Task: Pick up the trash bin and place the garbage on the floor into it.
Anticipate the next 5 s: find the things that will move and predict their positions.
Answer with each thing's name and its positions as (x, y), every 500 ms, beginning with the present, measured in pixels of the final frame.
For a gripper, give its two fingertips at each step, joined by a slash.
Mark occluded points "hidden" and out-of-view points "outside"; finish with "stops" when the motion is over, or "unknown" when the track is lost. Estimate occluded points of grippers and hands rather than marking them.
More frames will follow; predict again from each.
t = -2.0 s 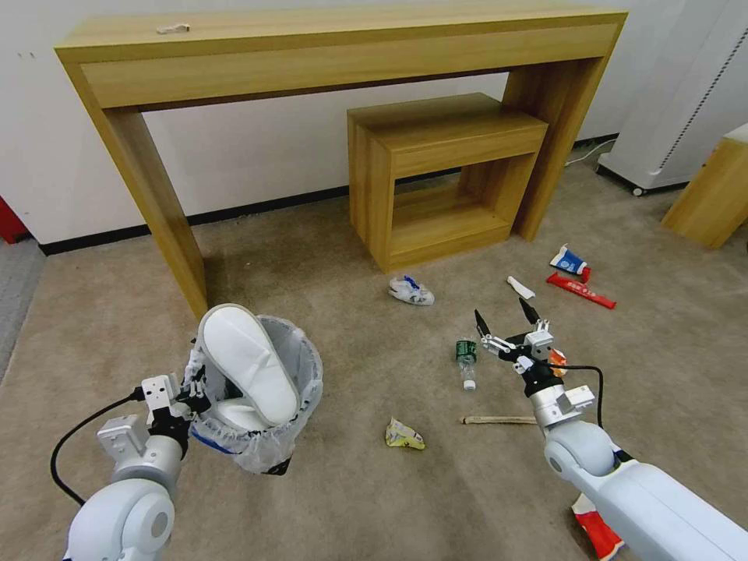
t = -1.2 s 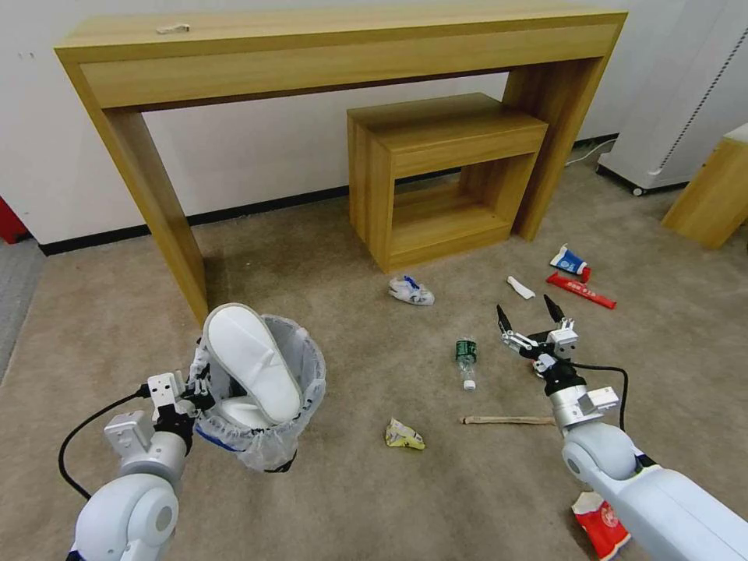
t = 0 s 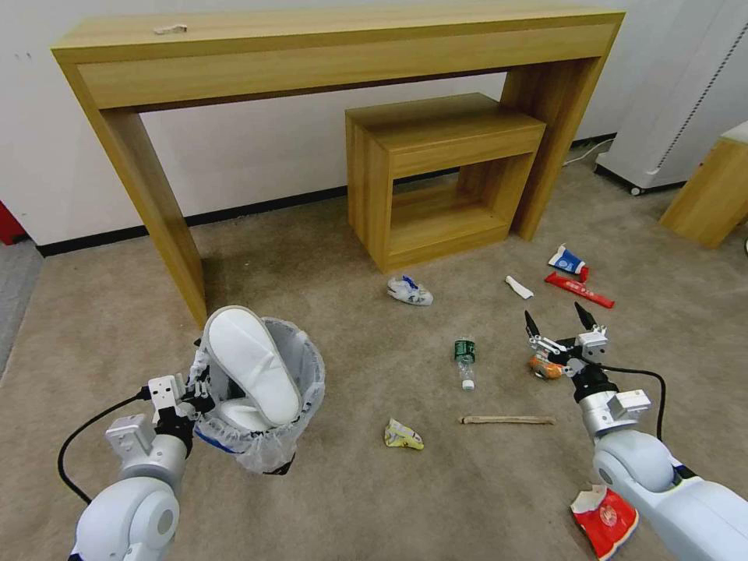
crushed red paper cup: (604, 521) (602, 520) (590, 511) (590, 511) (590, 511) (590, 511) (589, 509) (591, 506) (587, 474) (546, 369) (449, 278)
robot's right gripper: (577, 305)/(527, 313) (580, 313)/(530, 320) (578, 315)/(529, 321) (590, 346)/(541, 342) (601, 435)/(554, 408) (642, 495)/(592, 459) (623, 505)/(577, 474) (608, 504)/(573, 484) (596, 493)/(588, 490) (549, 359)/(548, 359) (445, 257)/(445, 257)

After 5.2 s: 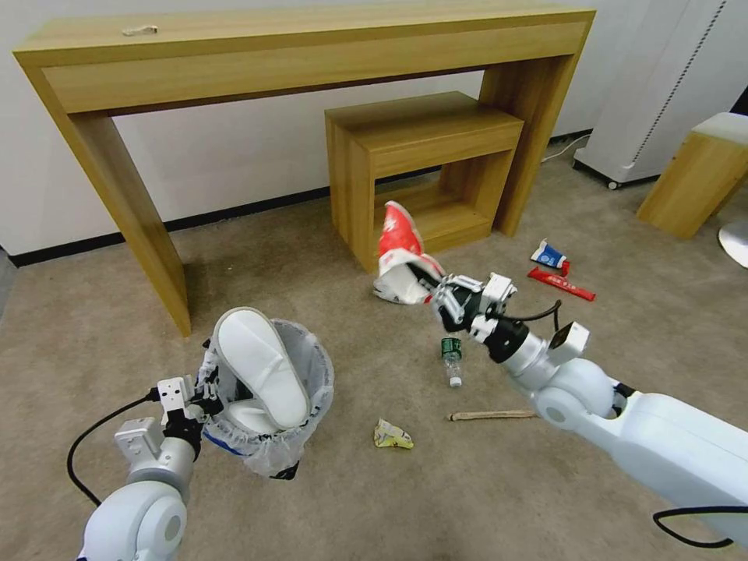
trash bin with plastic liner: (267, 397) (271, 397) (269, 396) (272, 401) (280, 409) (280, 409) (272, 417) (276, 410) (272, 422) (272, 416) (274, 414)
white slipper: (262, 367) (267, 367) (263, 365) (268, 368) (270, 381) (270, 382) (262, 379) (264, 385) (263, 394) stops
white slipper: (254, 416) (258, 416) (257, 415) (259, 421) (263, 428) (261, 428) (254, 436) (256, 430) (250, 441) (249, 437) (250, 435)
crushed red paper cup: (404, 257) (339, 307) (293, 353) (288, 369) (291, 381) (290, 377) (282, 373) (299, 409) (299, 423) (298, 417) (300, 416)
robot's left gripper: (216, 371)/(217, 371) (219, 370)/(221, 369) (213, 366)/(215, 366) (218, 368)/(220, 368) (227, 372)/(229, 372) (231, 374)/(233, 374) (224, 385)/(226, 385) (225, 379)/(227, 379) (222, 388)/(223, 388) stops
robot's right gripper: (412, 262)/(412, 262) (342, 316)/(342, 317) (298, 357)/(297, 357) (292, 379)/(292, 380) (291, 392)/(291, 392) (286, 384)/(283, 392) (284, 368)/(266, 411) (294, 367)/(271, 423) (302, 342)/(276, 393) (414, 307)/(376, 325) (472, 367)/(434, 383)

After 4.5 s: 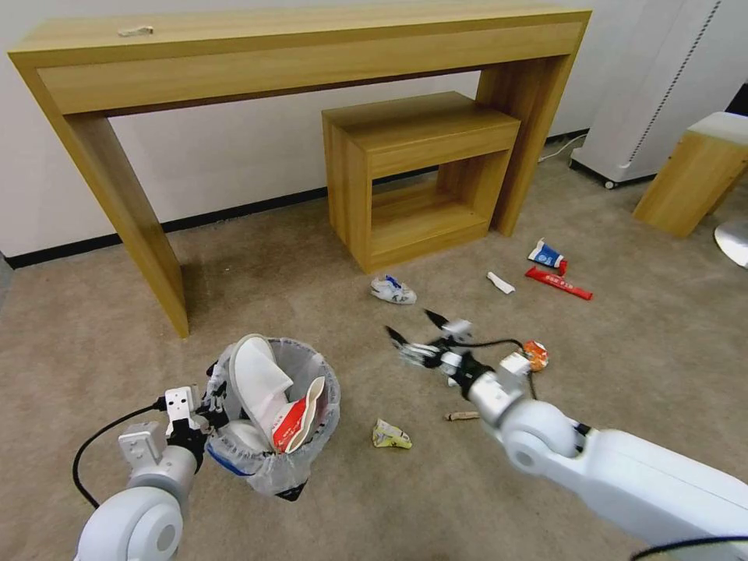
trash bin with plastic liner: (272, 416) (274, 414) (258, 412) (250, 415) (254, 417) (257, 415) (259, 411) (258, 413) (257, 414) (261, 413) (265, 412)
white slipper: (264, 393) (265, 391) (250, 389) (240, 393) (243, 394) (246, 392) (249, 389) (247, 391) (245, 393) (250, 390) (254, 387)
white slipper: (249, 437) (250, 435) (234, 432) (226, 436) (229, 438) (234, 436) (237, 434) (236, 434) (234, 435) (238, 433) (242, 431)
crushed red paper cup: (298, 417) (300, 416) (284, 413) (275, 417) (280, 418) (283, 416) (286, 413) (285, 414) (283, 415) (288, 416) (293, 417)
crumpled yellow wrapper: (392, 436) (392, 436) (392, 436) (392, 436) (392, 436) (392, 436) (392, 436) (382, 414) (373, 393) (332, 395) (290, 397)
robot's left gripper: (223, 387)/(225, 387) (225, 385)/(226, 385) (212, 382)/(214, 382) (199, 388)/(201, 387) (202, 390)/(204, 390) (201, 390)/(203, 390) (208, 387)/(209, 387) (211, 386)/(213, 385) (206, 389)/(208, 389) (218, 384)/(219, 384) (213, 378)/(215, 378)
robot's right gripper: (414, 307)/(376, 325) (472, 367)/(434, 383) (482, 386)/(446, 406) (471, 383)/(440, 409) (434, 404)/(418, 433) (420, 424)/(406, 454) (410, 431)/(402, 449) (396, 438)/(395, 440) (387, 400)/(387, 400) (334, 366)/(333, 367) (285, 396)/(285, 396)

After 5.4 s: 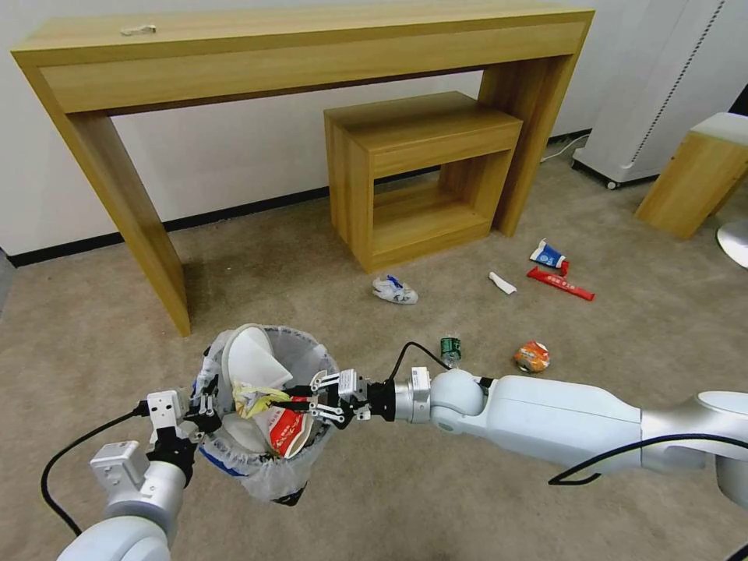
crumpled yellow wrapper: (257, 399) (268, 428) (265, 424) (263, 422) stops
robot's right gripper: (281, 396)/(280, 405) (284, 367)/(274, 409) (341, 287)/(312, 331) (421, 264)/(388, 294) (496, 265)/(458, 288) (509, 348)/(483, 382) (517, 375)/(503, 413) (523, 386)/(508, 420) (520, 391)/(504, 422) (515, 395)/(499, 424) (507, 398)/(492, 426)

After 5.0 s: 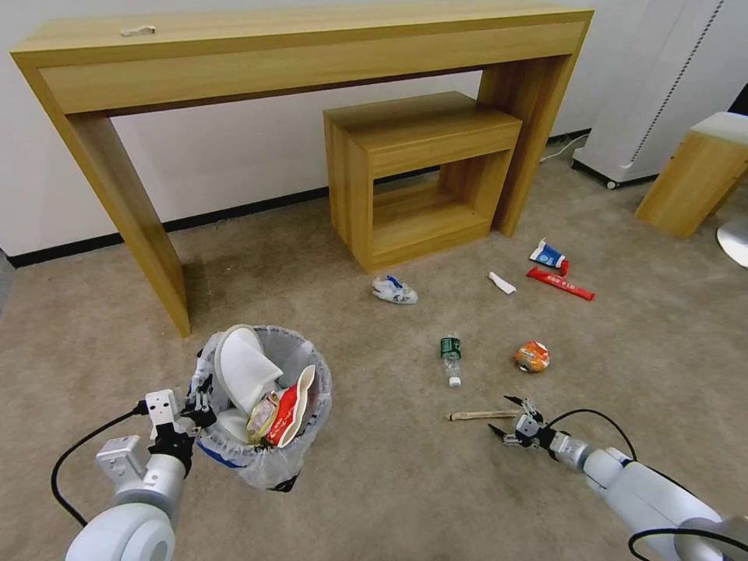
robot's right gripper: (507, 398)/(492, 426) (508, 395)/(493, 420) (508, 398)/(495, 422) (501, 401)/(492, 418) (498, 406)/(493, 414) (495, 407)/(491, 413) (502, 398)/(488, 421) (494, 401)/(480, 426) (496, 400)/(484, 424) (508, 397)/(496, 419) (508, 392)/(495, 414)

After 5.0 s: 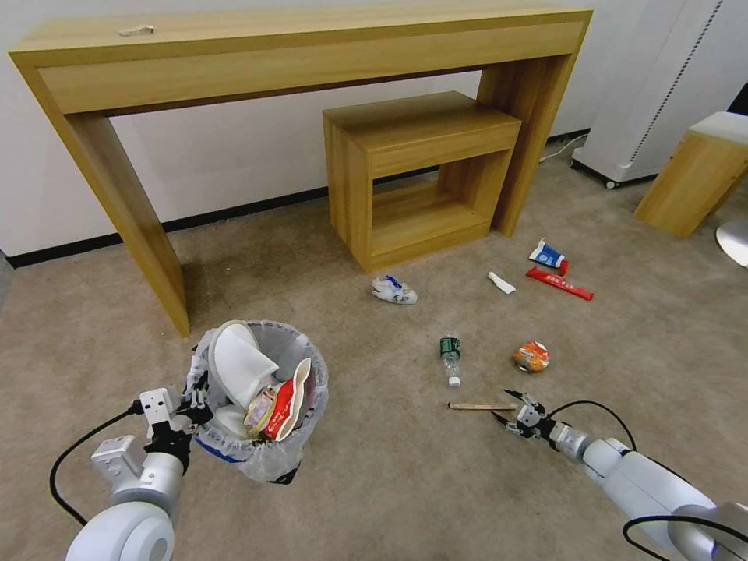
trash bin with plastic liner: (257, 400) (259, 401) (257, 401) (255, 402) (253, 402) (253, 402) (255, 403) (256, 405) (258, 410) (260, 413) (263, 420)
white slipper: (243, 375) (245, 376) (243, 376) (241, 377) (239, 378) (239, 379) (241, 380) (242, 383) (245, 386) (247, 390) (249, 396)
white slipper: (234, 420) (235, 421) (233, 421) (231, 422) (230, 422) (229, 423) (231, 424) (233, 426) (235, 429) (238, 433) (241, 438)
crushed red paper cup: (286, 402) (289, 403) (286, 403) (284, 404) (283, 403) (282, 404) (284, 404) (285, 406) (287, 410) (288, 413) (291, 420)
crumpled yellow wrapper: (261, 411) (262, 413) (259, 414) (257, 415) (256, 414) (255, 415) (257, 416) (259, 418) (260, 421) (263, 425) (265, 430)
robot's left gripper: (206, 376)/(207, 375) (206, 376)/(208, 376) (204, 377)/(206, 377) (202, 378)/(204, 378) (201, 379)/(203, 378) (200, 378)/(202, 378) (202, 378)/(203, 378) (205, 383)/(207, 383) (207, 386)/(209, 386) (209, 388)/(210, 388) (212, 395)/(213, 395)
robot's right gripper: (508, 392)/(495, 414) (507, 393)/(495, 414) (503, 395)/(494, 410) (501, 397)/(494, 409) (497, 403)/(497, 403) (500, 397)/(500, 397) (505, 390)/(505, 390) (502, 401)/(497, 400) (503, 398)/(477, 390) (506, 408)/(475, 391) (506, 412)/(479, 395)

